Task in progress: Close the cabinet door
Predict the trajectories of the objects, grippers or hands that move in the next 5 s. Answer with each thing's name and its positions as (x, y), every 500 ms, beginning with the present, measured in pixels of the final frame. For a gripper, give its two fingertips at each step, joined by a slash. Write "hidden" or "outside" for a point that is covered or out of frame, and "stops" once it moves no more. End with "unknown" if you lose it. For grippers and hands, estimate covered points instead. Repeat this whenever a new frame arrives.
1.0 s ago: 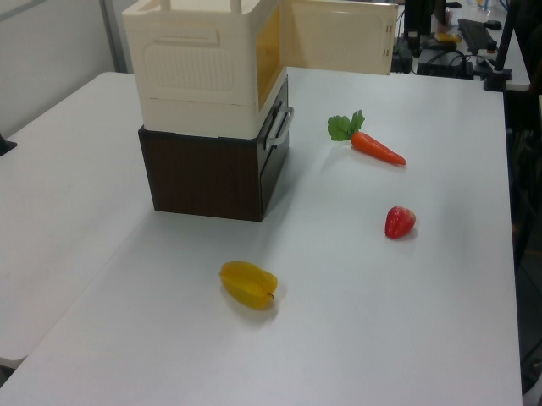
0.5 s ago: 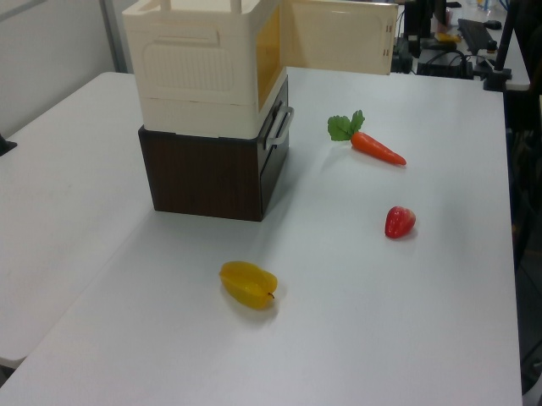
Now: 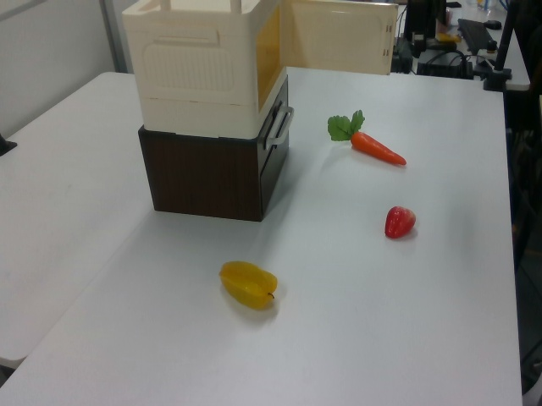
cream cabinet door: (338, 36) (338, 36) (338, 36) (338, 36) (337, 37) (331, 42) (323, 46) (309, 51) (281, 55) (272, 53) (270, 52)
black robot gripper: (416, 58)/(417, 54) (415, 58)/(416, 53) (424, 51)/(425, 46) (414, 50)/(415, 46) (390, 47)/(392, 42) (365, 49)/(366, 45) (345, 51)/(347, 47) (322, 59)/(324, 55) (287, 73)/(289, 69) (269, 73)/(271, 69) (269, 74)/(271, 70)

